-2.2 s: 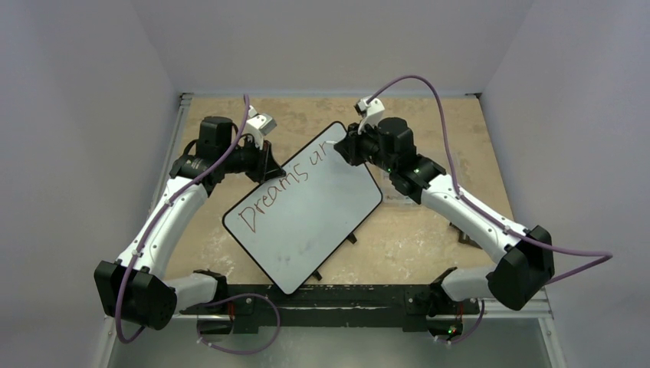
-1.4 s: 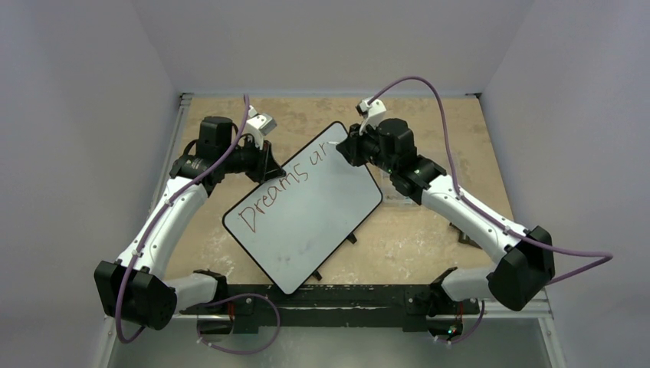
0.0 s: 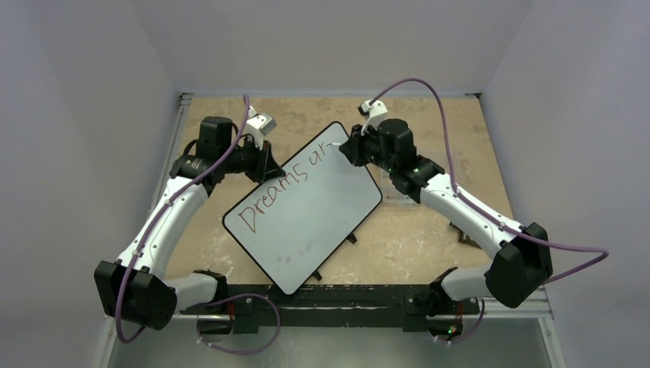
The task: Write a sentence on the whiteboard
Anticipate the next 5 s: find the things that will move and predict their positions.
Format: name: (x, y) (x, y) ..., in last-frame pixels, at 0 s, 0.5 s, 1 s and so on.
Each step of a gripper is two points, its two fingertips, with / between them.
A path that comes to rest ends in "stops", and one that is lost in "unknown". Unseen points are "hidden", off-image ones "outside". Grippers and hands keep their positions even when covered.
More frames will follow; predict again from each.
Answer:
white marker pen: (344, 147) (341, 147) (341, 148) (345, 146) (345, 148) (343, 166) (341, 184) (340, 204) (325, 231) (301, 236) (291, 235)
robot's right gripper: (341, 147)/(343, 146) (338, 147)/(340, 146) (338, 148)/(339, 148) (341, 154)/(343, 153) (345, 138)/(347, 137) (356, 146)/(358, 146) (346, 179)/(348, 177) (342, 205)/(344, 204) (326, 232)/(328, 230) (299, 237)/(299, 235) (292, 237)/(293, 235)

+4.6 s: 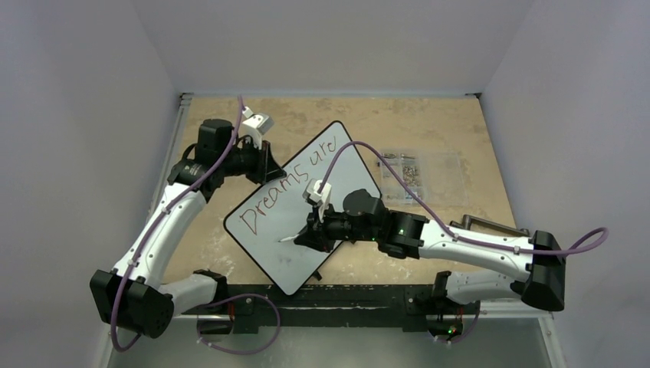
white marker pen: (295, 238) (288, 236) (281, 238) (279, 236) (280, 232) (280, 233) (284, 238) (291, 245) (294, 250) (292, 249) (284, 238)
robot's right gripper: (295, 239)/(296, 237) (289, 238)/(290, 236) (280, 239)/(281, 237) (279, 237)/(280, 235) (280, 233)/(282, 231) (280, 233)/(282, 231) (283, 237)/(284, 235) (290, 246)/(291, 244) (293, 251)/(294, 249) (293, 252)/(295, 250) (279, 236)/(280, 233)

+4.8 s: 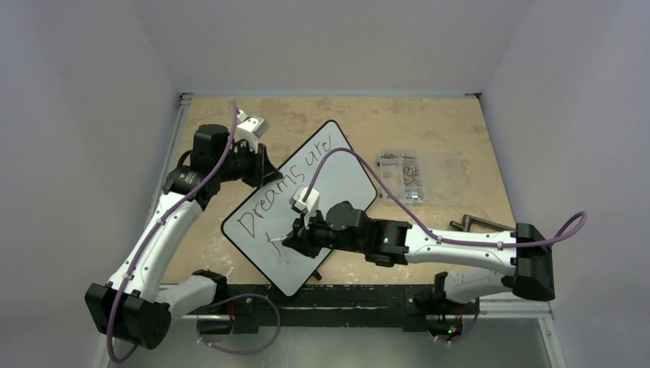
white marker pen: (285, 240) (281, 234) (279, 229) (284, 227) (287, 230) (287, 236) (285, 240) (285, 237) (288, 220) (296, 224) (296, 227)
robot's right gripper: (283, 240)/(285, 238) (276, 232)/(277, 230) (278, 228)/(279, 227) (282, 226)/(284, 224) (287, 230)/(289, 228) (286, 236)/(287, 234) (284, 241)/(285, 239) (280, 240)/(282, 238) (287, 220)/(289, 218) (296, 226)/(298, 224) (294, 228)/(296, 226)

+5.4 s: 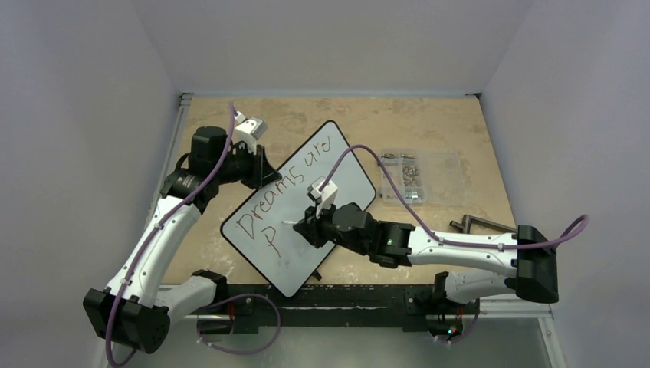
white marker pen: (296, 224) (293, 225) (292, 228) (295, 232) (300, 233) (299, 226) (298, 219) (294, 220) (293, 222) (305, 213) (306, 206)
robot's right gripper: (295, 225)/(297, 223) (292, 225)/(294, 223) (291, 228)/(292, 226) (294, 233)/(295, 232) (301, 233)/(303, 232) (302, 227)/(303, 226) (297, 219)/(299, 217) (294, 219)/(296, 218) (290, 224)/(291, 222) (304, 213)/(306, 212) (307, 202)/(309, 201)

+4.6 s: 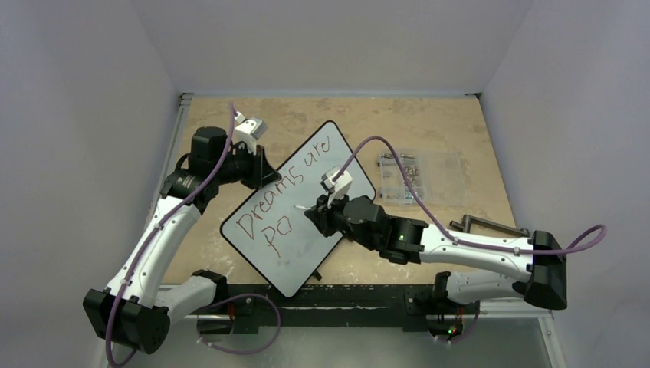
white marker pen: (308, 210) (306, 204) (303, 206) (301, 210) (304, 214) (308, 216) (311, 220) (309, 229) (305, 216) (317, 200) (313, 197)
robot's right gripper: (307, 210)/(309, 209) (305, 203)/(307, 202) (301, 206)/(303, 205) (300, 210)/(302, 208) (304, 215)/(306, 214) (308, 216)/(310, 215) (313, 220)/(315, 218) (309, 230)/(310, 228) (304, 218)/(305, 217) (316, 199)/(318, 198) (311, 196)/(313, 195)

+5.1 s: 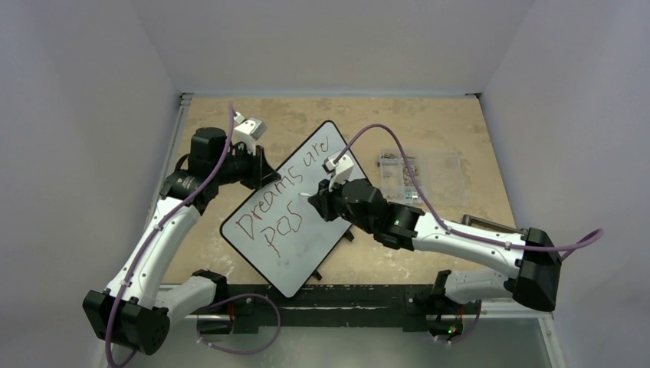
white marker pen: (312, 197) (309, 200) (310, 204) (316, 207) (321, 210) (322, 216) (316, 222) (323, 205) (333, 197) (338, 200) (337, 203)
robot's right gripper: (310, 197)/(312, 196) (307, 201)/(309, 200) (307, 204)/(309, 203) (315, 207)/(317, 206) (321, 211)/(323, 210) (321, 217)/(323, 216) (315, 223)/(317, 221) (322, 206)/(324, 205) (332, 196)/(334, 194) (336, 200)/(338, 198) (336, 203)/(338, 202)

